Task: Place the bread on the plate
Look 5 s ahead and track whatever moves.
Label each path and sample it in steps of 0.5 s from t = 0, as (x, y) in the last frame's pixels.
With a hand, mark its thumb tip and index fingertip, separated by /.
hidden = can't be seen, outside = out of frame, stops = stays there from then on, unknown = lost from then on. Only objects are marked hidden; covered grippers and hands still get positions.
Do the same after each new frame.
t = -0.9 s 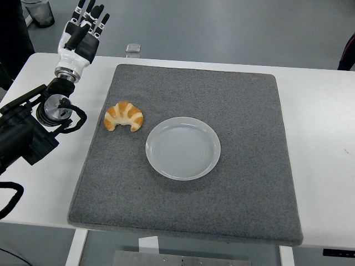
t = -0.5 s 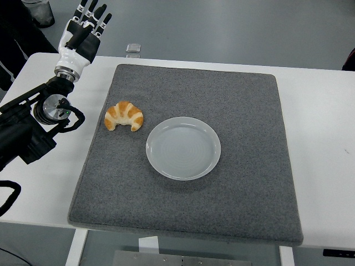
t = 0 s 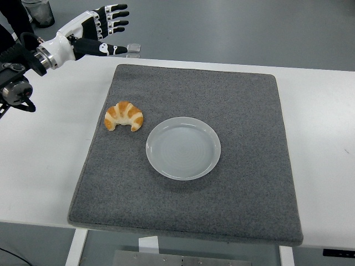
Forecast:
croissant: (124, 115) (124, 115) (124, 115) (124, 115) (124, 115) (124, 115) (124, 115) (124, 115) (122, 117) (120, 115) (134, 66)
black and white robot hand: (126, 50)/(126, 6) (111, 109)/(135, 71) (106, 114)/(134, 80) (108, 116)/(136, 84) (115, 122)/(142, 91) (123, 127)/(150, 97) (127, 127)/(151, 102) (126, 127)/(148, 108) (124, 127)/(143, 114) (123, 121)/(139, 113) (136, 73)/(155, 63)

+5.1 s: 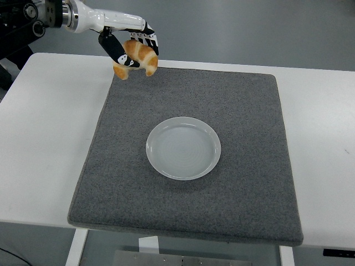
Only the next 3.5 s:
croissant: (136, 58) (179, 81) (175, 131) (174, 141) (177, 142) (180, 142) stops
black and white robot hand: (139, 65)/(158, 54) (180, 90)/(203, 82) (176, 138)/(198, 134) (175, 148)/(195, 145) (177, 150)/(202, 143) (178, 139)/(217, 111) (181, 62)/(195, 15) (125, 24)/(113, 0)

